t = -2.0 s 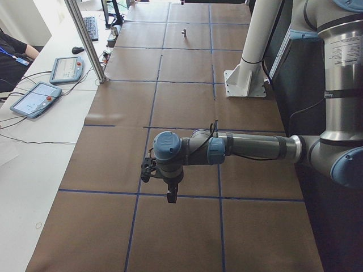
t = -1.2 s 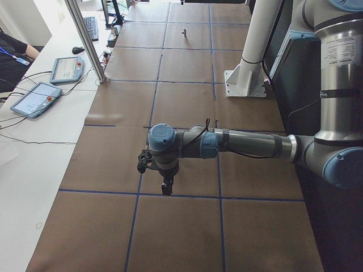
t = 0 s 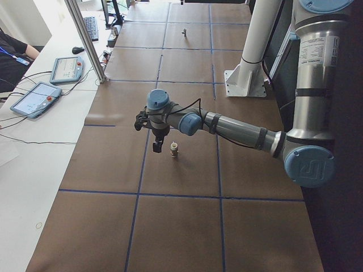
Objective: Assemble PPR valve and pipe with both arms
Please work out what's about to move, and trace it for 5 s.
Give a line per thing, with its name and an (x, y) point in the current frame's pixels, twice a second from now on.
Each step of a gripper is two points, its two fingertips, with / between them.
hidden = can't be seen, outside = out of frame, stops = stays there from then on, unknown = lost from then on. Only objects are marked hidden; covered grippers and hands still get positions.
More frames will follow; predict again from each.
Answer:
white and brass PPR fitting: (174, 150) (174, 150) (174, 150) (174, 150) (174, 149) (174, 147) (176, 128) (178, 109) (179, 91) (180, 78) (181, 75)
robot's left gripper: (160, 152)/(165, 136) (168, 150)/(172, 136) (172, 151)/(175, 138) (173, 153)/(177, 140) (174, 152)/(176, 143) (174, 147)/(175, 142) (172, 134)/(173, 129) (175, 110)/(174, 106) (184, 90)/(182, 87) (181, 75)/(179, 72) (183, 74)/(181, 71)

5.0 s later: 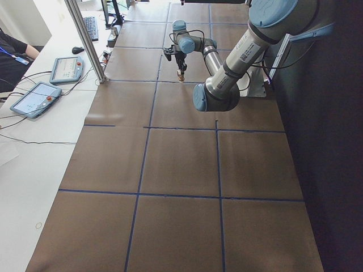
robot's left gripper: (183, 74)/(181, 71) (184, 75)/(182, 72) (184, 76)/(182, 71) (185, 75)/(182, 67) (178, 87)/(179, 78) (160, 116)/(166, 105) (153, 159)/(161, 144) (165, 196)/(171, 177) (169, 200)/(174, 180) stops
robot's right gripper: (183, 7)/(182, 3) (183, 7)/(182, 3) (183, 7)/(182, 3) (182, 7)/(181, 3) (181, 6)/(180, 2) (179, 7)/(178, 3) (178, 7)/(176, 3) (177, 7)/(176, 3) (180, 13)/(180, 9) (183, 25)/(182, 20) (185, 31)/(184, 26)

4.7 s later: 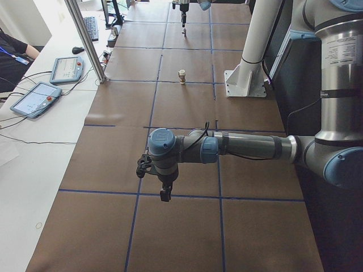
small metal valve: (184, 32) (184, 32) (184, 32) (184, 32) (182, 34) (175, 38) (170, 44) (171, 53) (175, 59) (179, 64) (181, 67)
robot's right gripper: (184, 28)/(183, 23) (186, 33)/(185, 28) (186, 34)/(185, 29) (185, 34)/(185, 31) (184, 34)/(184, 32) (176, 36)/(176, 35) (169, 45)/(170, 43) (171, 54)/(172, 52) (178, 62)/(178, 60) (183, 65)/(182, 63) (182, 68)/(181, 66)

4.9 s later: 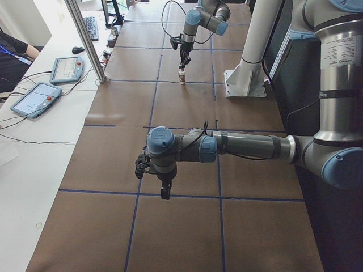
robot's right gripper: (183, 68)/(182, 65) (182, 68)/(181, 66) (182, 68)/(181, 65) (183, 68)/(181, 66) (183, 69)/(182, 67) (183, 70)/(182, 68) (183, 71)/(182, 68) (185, 72)/(181, 65) (179, 66)/(176, 58) (163, 47)/(161, 41) (158, 30)/(155, 24)

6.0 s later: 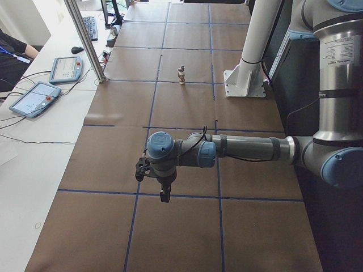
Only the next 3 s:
robot's right gripper: (182, 3)/outside (187, 3)/outside (189, 4)/outside stops

